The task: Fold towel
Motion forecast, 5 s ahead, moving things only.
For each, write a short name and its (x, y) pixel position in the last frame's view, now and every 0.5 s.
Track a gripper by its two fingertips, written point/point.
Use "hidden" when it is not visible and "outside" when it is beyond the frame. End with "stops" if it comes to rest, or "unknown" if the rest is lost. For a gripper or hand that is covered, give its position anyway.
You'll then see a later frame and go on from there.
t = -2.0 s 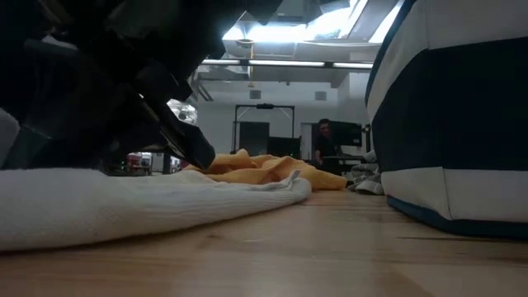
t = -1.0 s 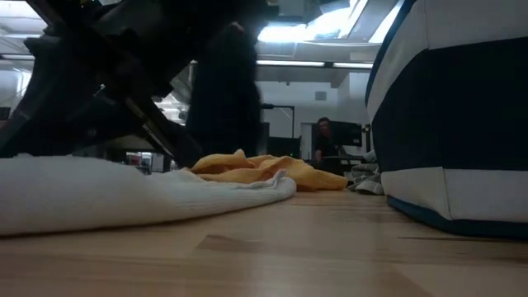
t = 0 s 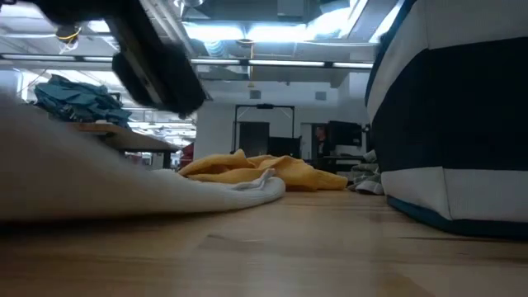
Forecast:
white towel: (87, 180) (82, 169) (98, 159) (113, 159) (124, 174) (124, 179) stops
robot's left gripper: outside outside outside (72, 130)/(72, 130) (111, 146)/(110, 145) (95, 155)/(89, 141) (107, 156)/(106, 146) (73, 116)/(64, 98) outside outside outside
robot's right gripper: outside outside (115, 66)/(115, 66) (216, 115)/(216, 115) (243, 158)/(244, 158) (255, 196)/(272, 197) (253, 195)/(271, 196) (251, 193)/(269, 194) (229, 195)/(249, 197) stops

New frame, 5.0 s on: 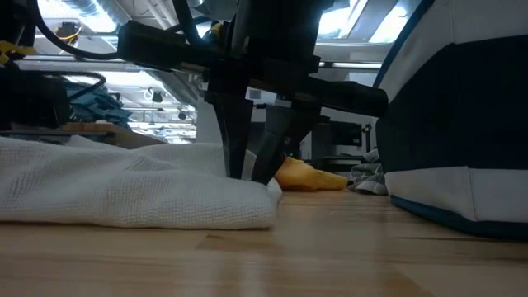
robot's left gripper: outside outside (54, 153)/(54, 153) (75, 159)/(75, 159) (89, 159)/(86, 157) (104, 151)/(102, 150) (47, 91)/(44, 88) outside outside outside outside
robot's right gripper: (227, 194)/(246, 196) (232, 169)/(250, 172) (251, 166)/(269, 168) (254, 170)/(271, 171) (243, 146)/(257, 146) (227, 135)/(239, 134) (184, 130)/(193, 135) (201, 137)/(208, 143) (210, 137)/(208, 146) (244, 209)/(229, 192) (203, 245)/(205, 222)

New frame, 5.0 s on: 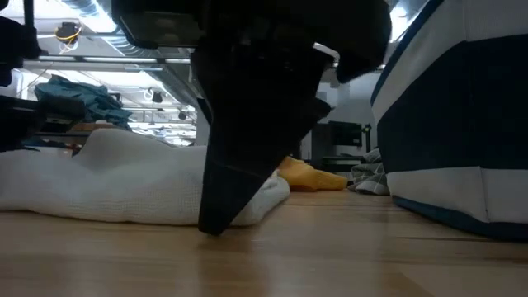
white towel: (128, 181) (136, 188) (103, 144) (99, 144) (128, 147) (122, 157) (117, 168) (109, 170) (104, 164) (103, 167) (103, 171)
robot's left gripper: outside outside outside outside outside (43, 133)/(43, 133) (62, 155)/(61, 156) (55, 168)/(54, 169) (69, 124)/(69, 125) (74, 112)/(72, 113) (84, 111)/(81, 108)
robot's right gripper: (203, 245)/(205, 222) (208, 245)/(209, 245) outside outside (233, 97)/(235, 98) (231, 114)/(232, 114) (232, 146)/(238, 143) (249, 187)/(263, 174) (236, 151)/(246, 146) (201, 140)/(213, 138) (140, 129)/(157, 133)

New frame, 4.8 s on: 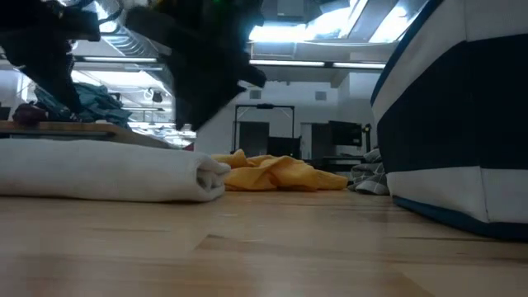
white towel: (103, 171) (102, 173) (101, 174) (101, 176) (101, 176) (101, 177) (110, 176) (119, 175) (112, 175) (105, 176) (112, 175)
robot's left gripper: (81, 110)/(80, 110) (70, 142)/(70, 142) (49, 186)/(49, 186) (56, 143)/(56, 143) (45, 139)/(45, 139) (50, 177)/(50, 177) (97, 154)/(98, 154) (112, 150)/(112, 150) (70, 193)/(70, 193) (83, 175)/(83, 175) (75, 138)/(75, 138)
robot's right gripper: (174, 132)/(189, 133) (149, 156)/(165, 158) (163, 191)/(178, 190) (147, 145)/(162, 146) (157, 110)/(171, 112) (150, 57)/(165, 64) (140, 29)/(157, 41) (151, 4)/(167, 19) (167, 3)/(181, 17) stops

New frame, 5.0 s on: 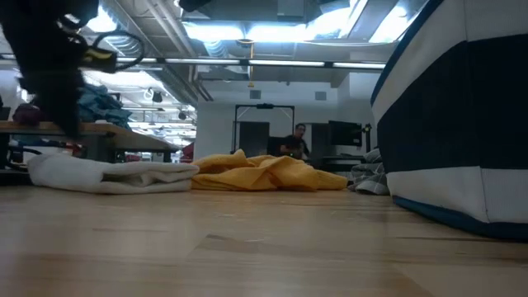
white towel: (112, 175) (113, 175) (120, 176) (127, 176) (125, 176) (125, 176) (125, 176) (123, 176) (116, 176) stops
robot's left gripper: (75, 138)/(75, 138) (48, 155)/(48, 155) (74, 168)/(74, 168) (123, 154)/(124, 154) (150, 119)/(150, 119) (111, 151)/(111, 150) (102, 164)/(102, 164) (144, 146)/(144, 146) (118, 176)/(118, 176) (180, 104)/(180, 104) (212, 103)/(214, 103)
robot's right gripper: (167, 3)/(181, 17) (167, 3)/(181, 16) (165, 2)/(180, 16) (165, 2)/(180, 16) (169, 8)/(181, 18) (229, 59)/(232, 56) (285, 40)/(287, 40) (297, 29)/(299, 31) (301, 48)/(303, 50) (308, 54)/(310, 56) (354, 80)/(355, 82)

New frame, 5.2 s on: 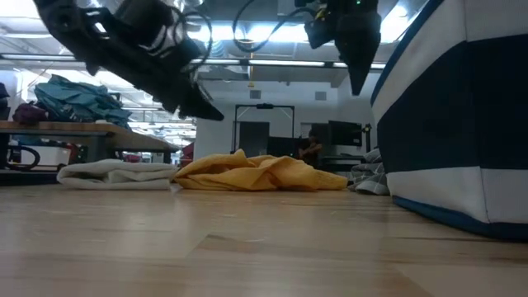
robot's left gripper: (219, 114)/(221, 117) (248, 131)/(245, 137) (244, 138)/(236, 145) (239, 161)/(229, 168) (222, 173)/(214, 177) (224, 151)/(224, 151) (225, 109)/(225, 109) (215, 115)/(215, 115) stops
robot's right gripper: (352, 96)/(353, 97) (337, 98)/(338, 101) (321, 94)/(323, 98) (314, 88)/(315, 94) (313, 88)/(315, 94) (319, 93)/(320, 97) (307, 102)/(309, 101) (301, 126)/(304, 127) (303, 128)/(306, 128) (302, 150)/(306, 149) (307, 163)/(307, 163)

